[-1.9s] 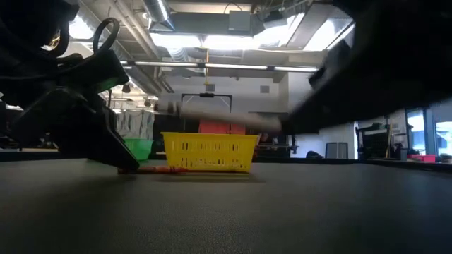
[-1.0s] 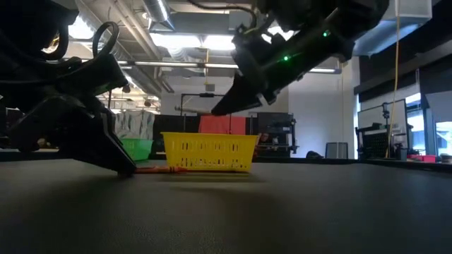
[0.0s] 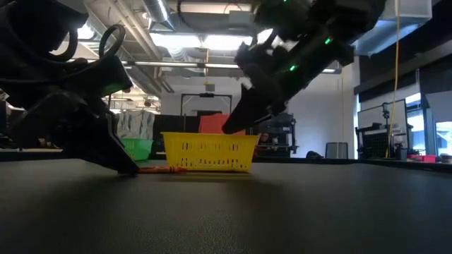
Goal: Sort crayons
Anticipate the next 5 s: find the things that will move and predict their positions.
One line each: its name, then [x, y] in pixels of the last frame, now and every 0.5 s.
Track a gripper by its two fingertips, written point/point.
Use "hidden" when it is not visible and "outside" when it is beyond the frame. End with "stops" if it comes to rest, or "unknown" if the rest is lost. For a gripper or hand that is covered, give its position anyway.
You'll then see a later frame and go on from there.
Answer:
orange crayon: [153, 170] [153, 170] [153, 170] [149, 167] [144, 163] [143, 89] hidden hidden [122, 122] hidden hidden
left gripper: [133, 174]/[137, 168] [135, 167]/[139, 163] [137, 161]/[141, 158] [129, 162]/[133, 159] [118, 165]/[122, 162] [120, 92]/[124, 89] [118, 86]/[122, 84] [112, 105]/[116, 103] [112, 122]/[115, 121] [128, 122]/[131, 120] [138, 115]/[141, 113]
right gripper: [225, 132]/[223, 128] [229, 124]/[225, 117] [232, 117]/[226, 107] [226, 116]/[219, 103] [218, 116]/[209, 102] [218, 116]/[209, 102] [218, 116]/[209, 101] [217, 114]/[208, 99] [215, 112]/[206, 96] stops

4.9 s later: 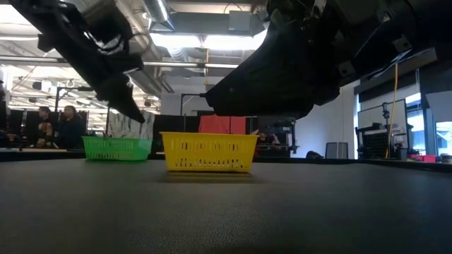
left gripper: [141, 122]/[143, 120] [128, 87]/[132, 84] outside outside outside outside outside outside outside outside outside
right gripper: [215, 112]/[206, 96] [210, 106]/[201, 88] [221, 73]/[222, 39] outside outside outside outside outside outside outside outside

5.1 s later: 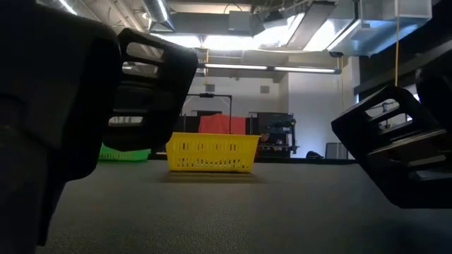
left gripper: outside outside outside outside outside outside outside outside [37, 91]/[76, 92] [94, 91]/[114, 90] [142, 89]/[145, 87]
right gripper: outside outside outside outside outside outside outside outside [298, 89]/[293, 80] [296, 83]/[293, 77] [297, 78]/[294, 75]

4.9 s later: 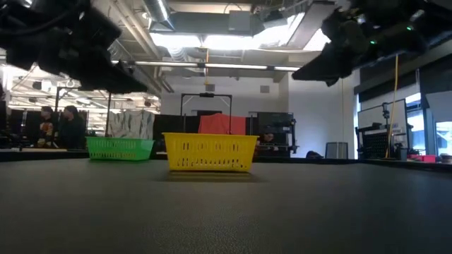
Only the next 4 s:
left gripper: [143, 90]/[146, 88] [134, 82]/[137, 80] [125, 74]/[127, 72] [118, 67]/[120, 64] stops
right gripper: [294, 78]/[292, 75] [314, 78]/[312, 75] [335, 78]/[333, 74] [351, 77]/[349, 73] stops

